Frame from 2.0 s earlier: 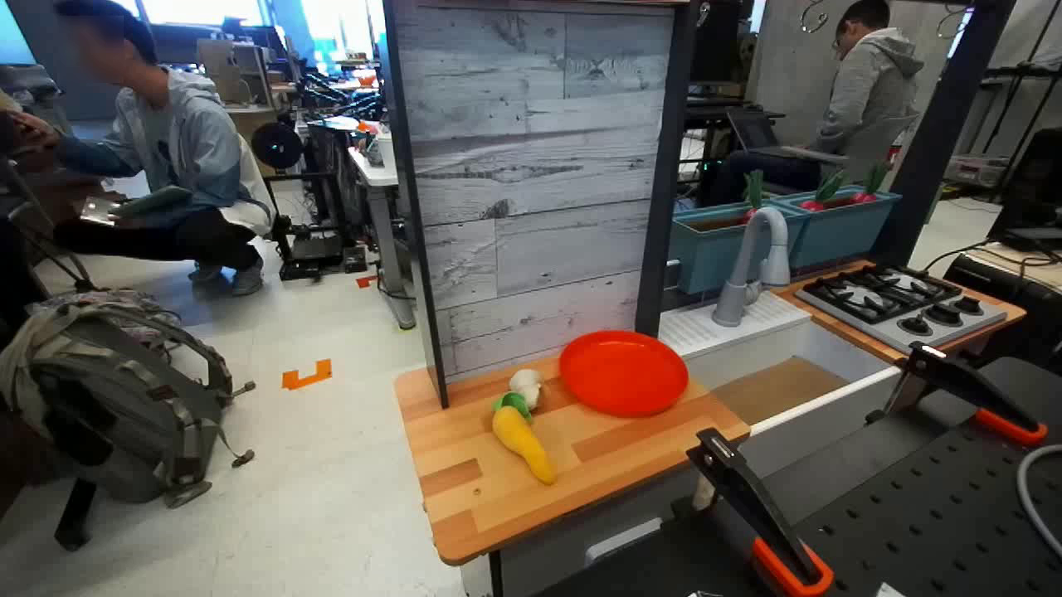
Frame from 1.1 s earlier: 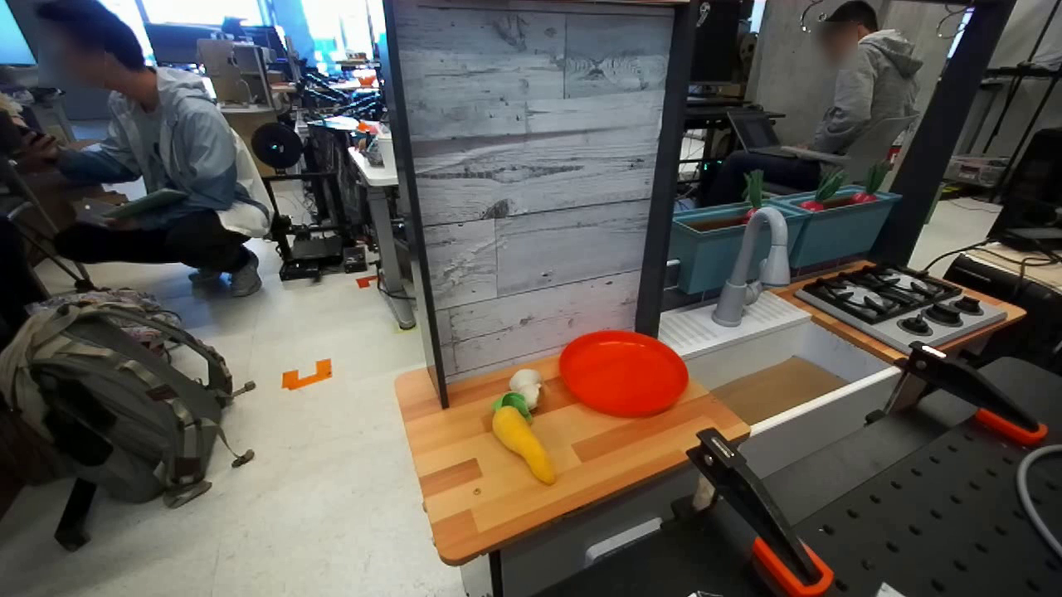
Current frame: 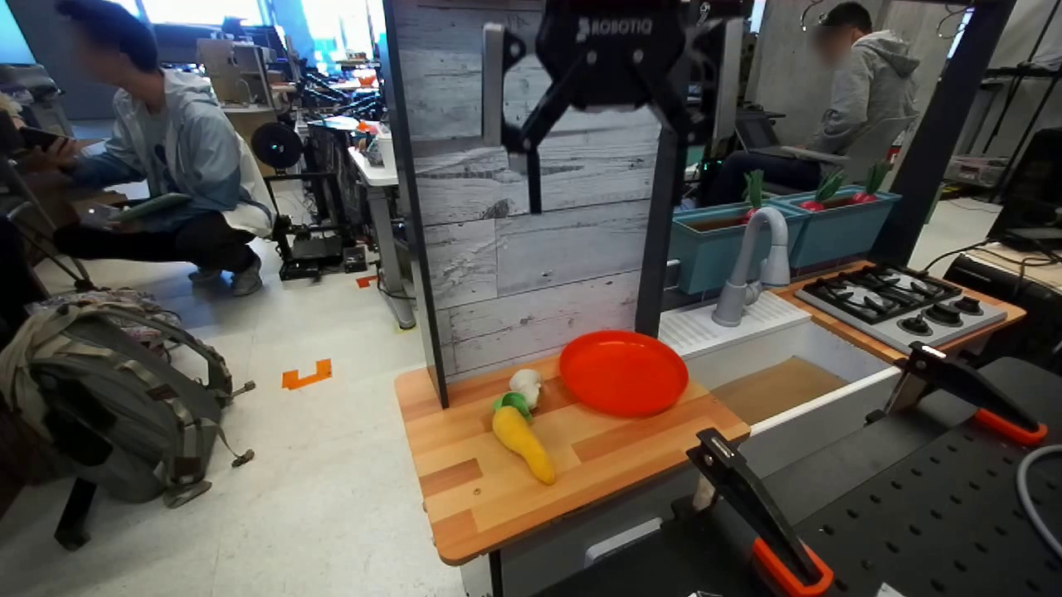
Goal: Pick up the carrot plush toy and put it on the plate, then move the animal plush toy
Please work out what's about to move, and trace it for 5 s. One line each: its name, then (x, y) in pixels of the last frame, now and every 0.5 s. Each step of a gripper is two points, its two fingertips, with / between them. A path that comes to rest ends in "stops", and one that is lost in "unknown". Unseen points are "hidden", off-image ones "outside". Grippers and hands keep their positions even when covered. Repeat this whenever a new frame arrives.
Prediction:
carrot plush toy: (521, 438) (521, 438) (521, 438) (520, 437) (512, 432) (504, 426) (504, 417) (561, 385) (619, 353) (635, 351) (638, 359)
gripper: (666, 203)/(543, 211) (612, 318)/(518, 325) (579, 385)/(496, 396) (566, 421)/(489, 435) (564, 434)/(509, 447) (523, 431)/(508, 436) (505, 405)/(496, 408) (570, 354)/(561, 355) (632, 345)/(624, 344) (637, 356)/(629, 355) (646, 364)/(613, 358)

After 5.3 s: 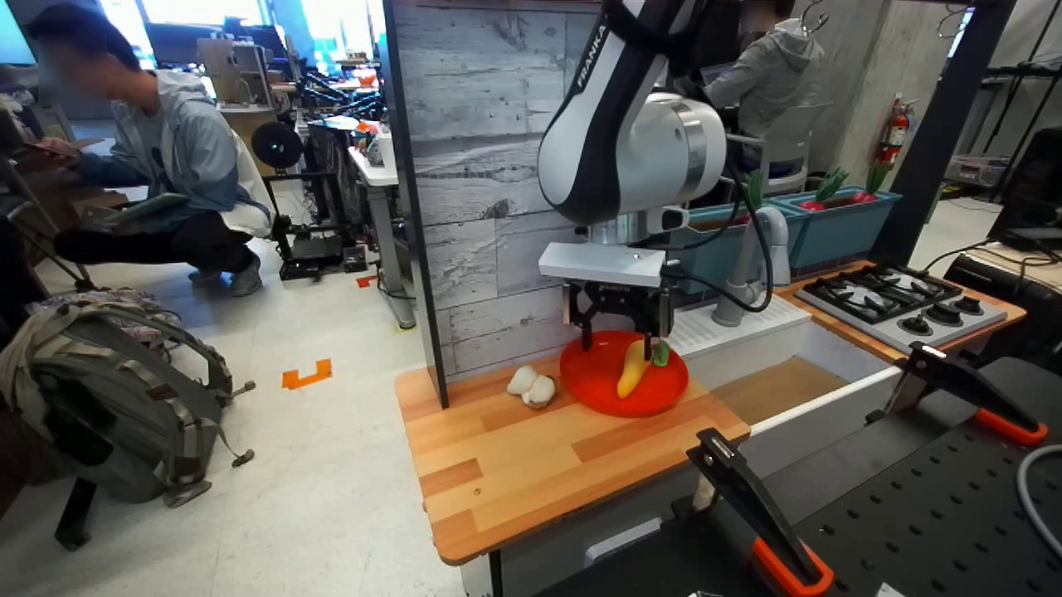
carrot plush toy: (639, 365) (639, 365) (639, 365) (639, 365) (639, 365) (639, 365) (619, 364) (578, 367) (569, 366) (578, 363) (581, 362)
white animal plush toy: (531, 386) (531, 386) (531, 386) (531, 386) (535, 386) (538, 386) (539, 389) (539, 387) (528, 392) (512, 399) (514, 413)
gripper: (646, 356)/(591, 348) (612, 345)/(547, 339) (578, 361)/(509, 359) (578, 366)/(512, 365) (578, 374)/(513, 376) (577, 381)/(515, 385) (557, 385)/(527, 388) (545, 383)/(537, 384) (534, 374)/(526, 375) (513, 373)/(504, 374) (506, 425)/(496, 428)

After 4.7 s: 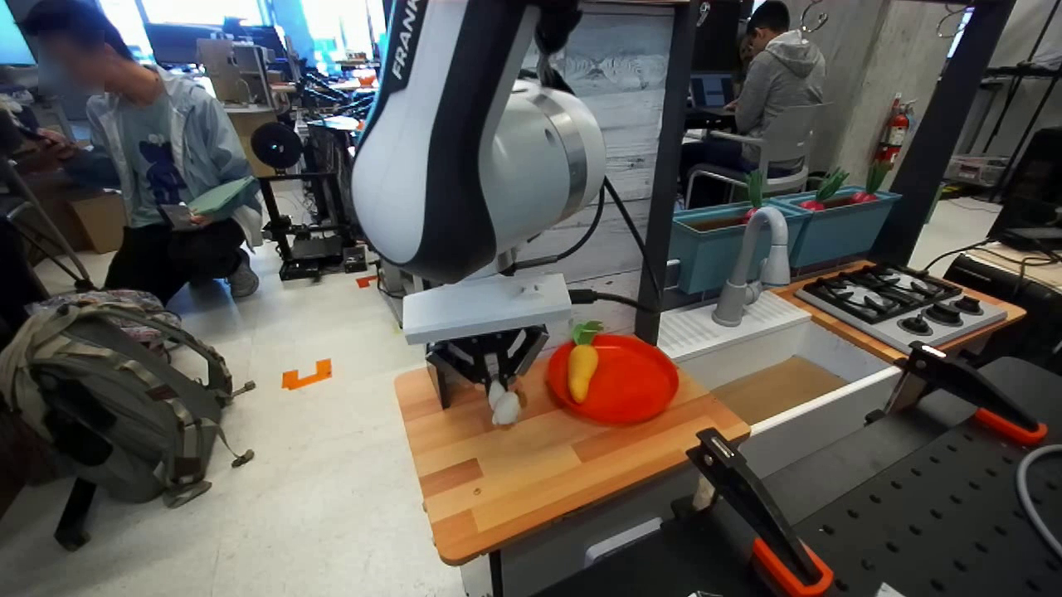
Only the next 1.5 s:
white animal plush toy: (504, 403) (522, 422) (539, 440) (551, 453)
gripper: (505, 395)/(495, 397) (518, 439)/(509, 443) (552, 443)/(526, 453) (569, 424)/(506, 448)

